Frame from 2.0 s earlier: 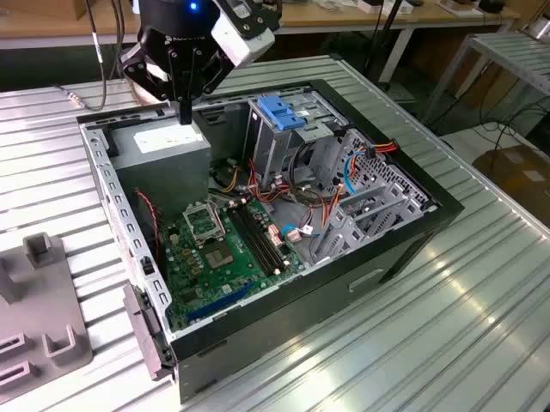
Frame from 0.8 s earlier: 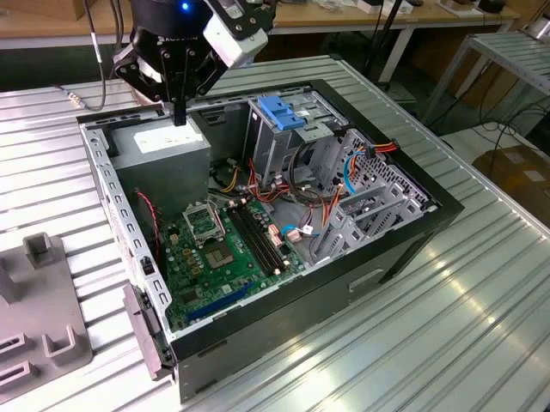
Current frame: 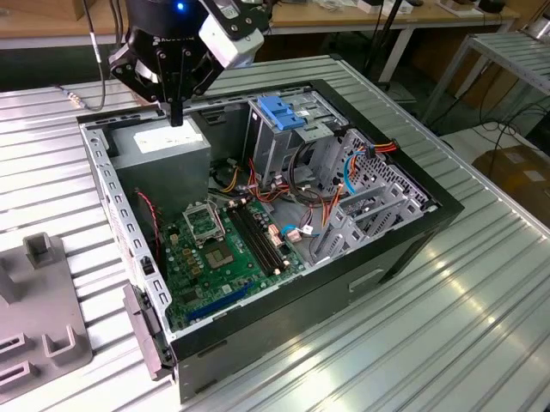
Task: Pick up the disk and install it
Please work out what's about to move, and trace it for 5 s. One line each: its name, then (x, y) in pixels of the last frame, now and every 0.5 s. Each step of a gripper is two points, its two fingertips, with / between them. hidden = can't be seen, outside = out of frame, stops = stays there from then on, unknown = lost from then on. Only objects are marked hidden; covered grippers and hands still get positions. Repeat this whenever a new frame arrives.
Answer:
gripper: (177, 125)/(177, 125) (175, 126)/(175, 126) (172, 126)/(172, 127) (168, 127)/(168, 127) (166, 128)/(165, 128) (163, 128)/(163, 128) (160, 129)/(160, 129) (156, 130)/(156, 130) (153, 131)/(153, 131) (150, 131)/(150, 131) (146, 132)/(146, 132)

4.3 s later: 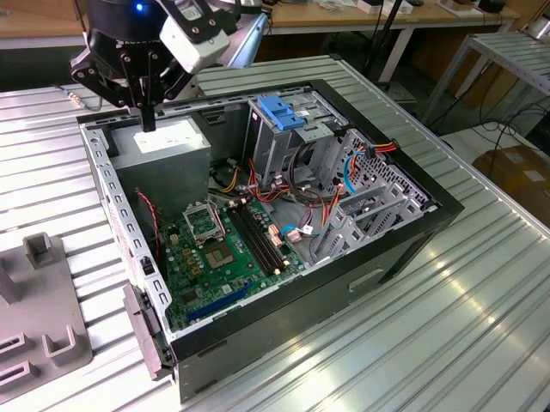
gripper: (151, 131)/(151, 131) (148, 132)/(147, 132) (144, 132)/(144, 132) (141, 133)/(141, 133) (137, 134)/(137, 134) (133, 135)/(133, 135) (128, 136)/(127, 136) (123, 137)/(122, 137) (119, 138)/(119, 138) (116, 138)/(116, 138) (113, 139)/(112, 139)

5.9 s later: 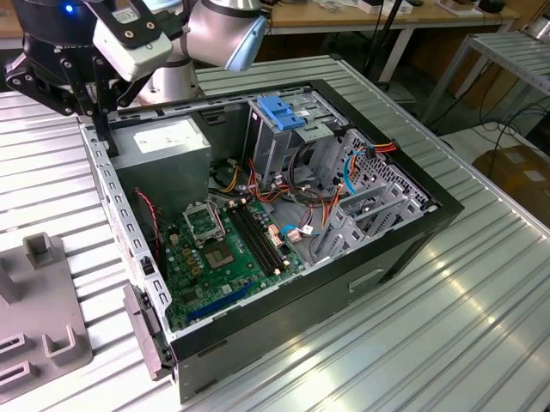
gripper: (107, 140)/(107, 140) (105, 141)/(104, 141) (102, 142)/(101, 142) (98, 142)/(98, 142) (94, 143)/(93, 143) (90, 144)/(90, 144) (87, 145)/(86, 145) (83, 146)/(82, 146) (77, 147)/(77, 147) (72, 148)/(72, 148) (65, 149)/(65, 149)

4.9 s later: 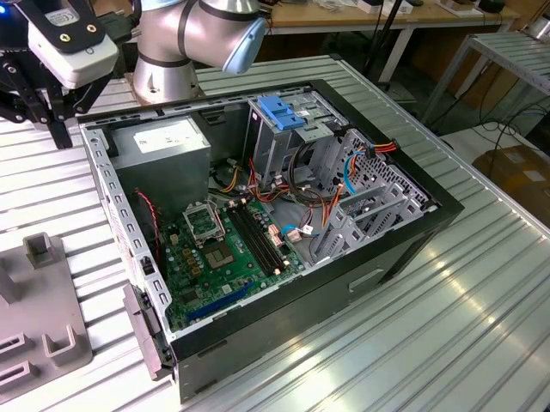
gripper: (67, 149)/(67, 149) (57, 151)/(57, 151) (43, 152)/(43, 152) (26, 149)/(26, 149) outside outside outside outside outside outside outside

